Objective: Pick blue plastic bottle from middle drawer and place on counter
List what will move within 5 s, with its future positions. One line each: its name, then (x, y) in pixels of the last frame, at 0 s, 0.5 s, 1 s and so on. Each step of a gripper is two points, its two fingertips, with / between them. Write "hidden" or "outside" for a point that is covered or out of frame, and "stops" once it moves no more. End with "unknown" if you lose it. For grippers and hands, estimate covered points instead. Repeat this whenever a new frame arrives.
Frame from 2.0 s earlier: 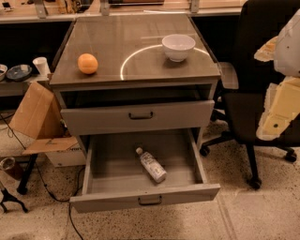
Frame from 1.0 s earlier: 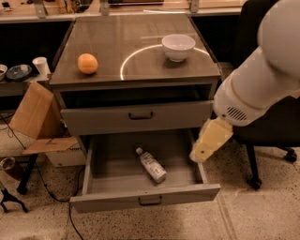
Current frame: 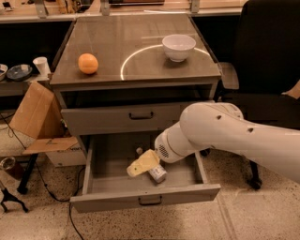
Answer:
clear plastic bottle: (152, 166) (152, 166) (152, 166) (152, 166) (152, 166) (152, 166) (152, 166) (152, 166) (154, 165) (156, 164) (158, 164)
yellow robot gripper: (129, 173)/(152, 151) (127, 170)/(147, 150) (124, 168)/(142, 149) (121, 168)/(139, 150) (118, 168)/(135, 152) (118, 167)/(135, 152) (127, 166)/(143, 151) (131, 166)/(148, 152) (137, 166)/(153, 154) (143, 165)/(157, 155) (149, 164)/(161, 156)

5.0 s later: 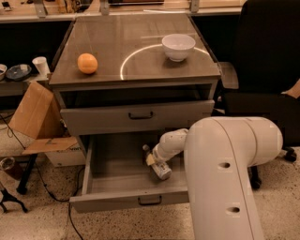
clear plastic bottle: (158, 164) (161, 164) (165, 164) (173, 165) (186, 165) (191, 150) (190, 130) (187, 114) hidden hidden hidden
yellow robot gripper: (149, 164)/(161, 156) (152, 165)/(163, 156) (155, 167)/(166, 156) (162, 169)/(173, 157) (174, 170)/(185, 157) (180, 157)/(190, 142) (178, 137)/(189, 122) (172, 114)/(184, 99) (165, 95)/(177, 80) (158, 82)/(171, 68) (149, 69)/(161, 55)

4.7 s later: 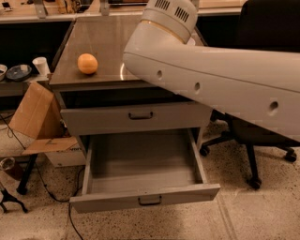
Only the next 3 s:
clear plastic bottle: hidden hidden hidden (138, 40) (131, 42) (126, 45) (126, 52)
yellow robot gripper: (156, 77)/(169, 63) (146, 65)/(158, 51) (135, 52)/(147, 39) (126, 45)/(137, 31) (120, 46)/(130, 33) (115, 47)/(125, 32) (113, 47)/(125, 27)

